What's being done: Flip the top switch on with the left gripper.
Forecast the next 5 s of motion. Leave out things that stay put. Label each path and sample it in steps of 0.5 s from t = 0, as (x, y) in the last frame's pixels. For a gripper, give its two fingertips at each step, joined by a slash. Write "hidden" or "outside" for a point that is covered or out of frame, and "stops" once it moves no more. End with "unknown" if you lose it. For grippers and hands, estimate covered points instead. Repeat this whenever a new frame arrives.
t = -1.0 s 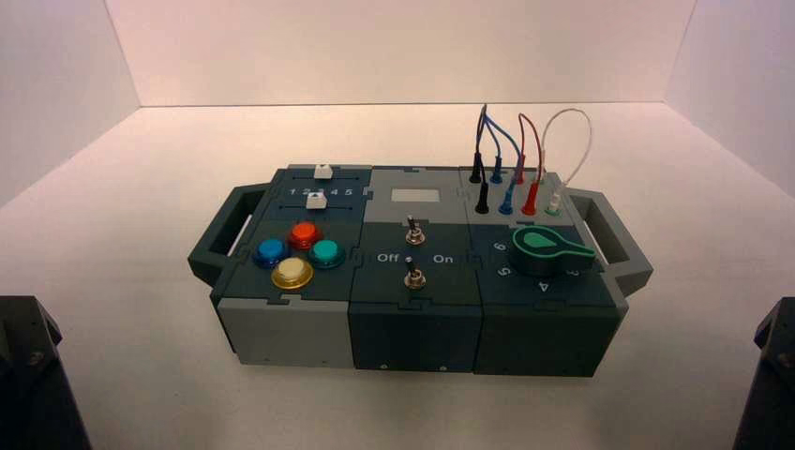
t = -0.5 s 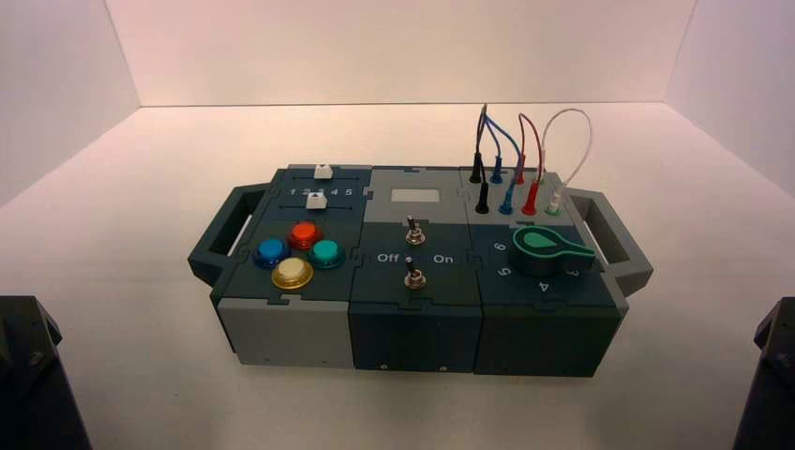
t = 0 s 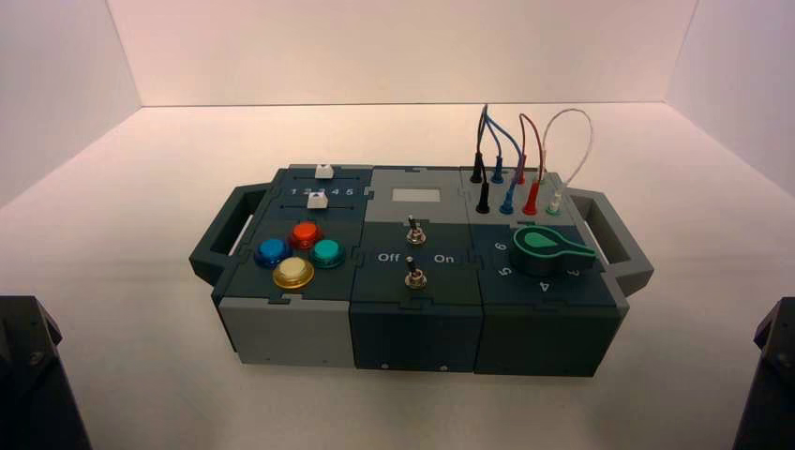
left gripper: outside outside outside (237, 92)/(245, 88) (294, 132)/(301, 129) (348, 168)/(355, 167) (363, 178)/(370, 177) (361, 175)/(369, 174) (366, 202)/(373, 201) (373, 217)/(381, 216) (383, 224)/(390, 224)
right gripper: outside outside outside (630, 14)/(634, 19) (613, 61)/(619, 67) (575, 80)/(581, 87) (568, 168)/(574, 173) (588, 223)/(594, 224) stops

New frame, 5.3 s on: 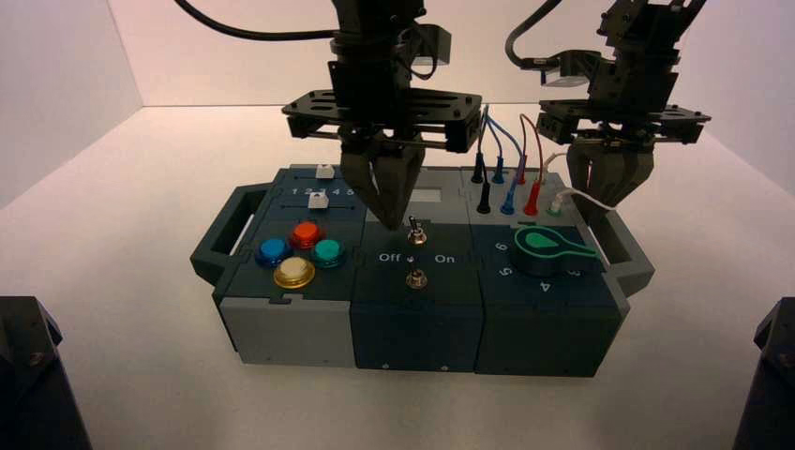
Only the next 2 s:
left gripper: (389, 229)/(396, 229) (394, 227)/(401, 227) (398, 228)/(405, 228) (405, 225)/(412, 225) (397, 230)/(405, 230)

